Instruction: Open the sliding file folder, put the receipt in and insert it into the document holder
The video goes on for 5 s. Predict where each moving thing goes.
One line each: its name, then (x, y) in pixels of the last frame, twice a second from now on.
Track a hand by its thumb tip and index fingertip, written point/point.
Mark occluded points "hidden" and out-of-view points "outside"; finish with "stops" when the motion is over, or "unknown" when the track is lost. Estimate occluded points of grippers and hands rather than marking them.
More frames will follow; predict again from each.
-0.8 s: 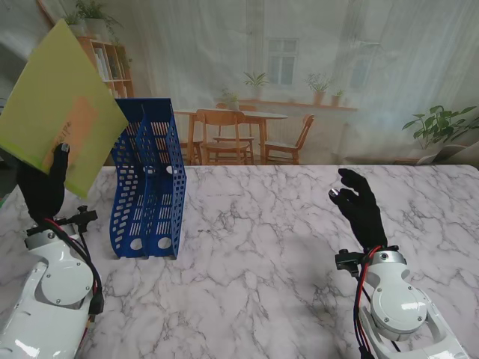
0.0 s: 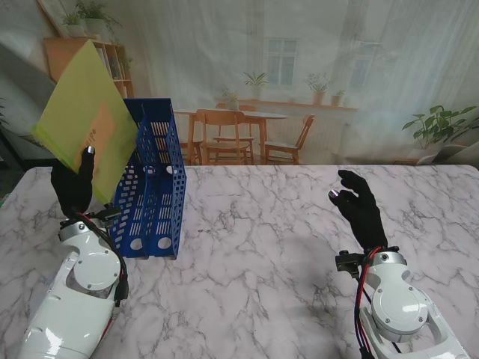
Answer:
yellow-green file folder: (88, 121) (107, 146) (121, 168) (121, 166) (128, 165) (135, 171) stops
left robot hand: (91, 149)/(72, 146) (106, 159)/(88, 153) (114, 159)/(101, 152) (116, 158)/(104, 151) (131, 161)/(115, 150) (137, 166)/(121, 142) (145, 150)/(140, 123) (194, 143)/(202, 128) (228, 182)/(236, 174) (213, 199)/(219, 191) (201, 203)/(207, 194)
right robot hand: (331, 192)/(338, 172) (331, 193)/(338, 172) (331, 193)/(339, 172) (332, 194)/(340, 172) (332, 194)/(340, 172) (332, 194)/(339, 172) (328, 194)/(336, 173) (319, 196)/(324, 174) (299, 203)/(300, 180) (290, 205)/(290, 183) (284, 205)/(284, 183)

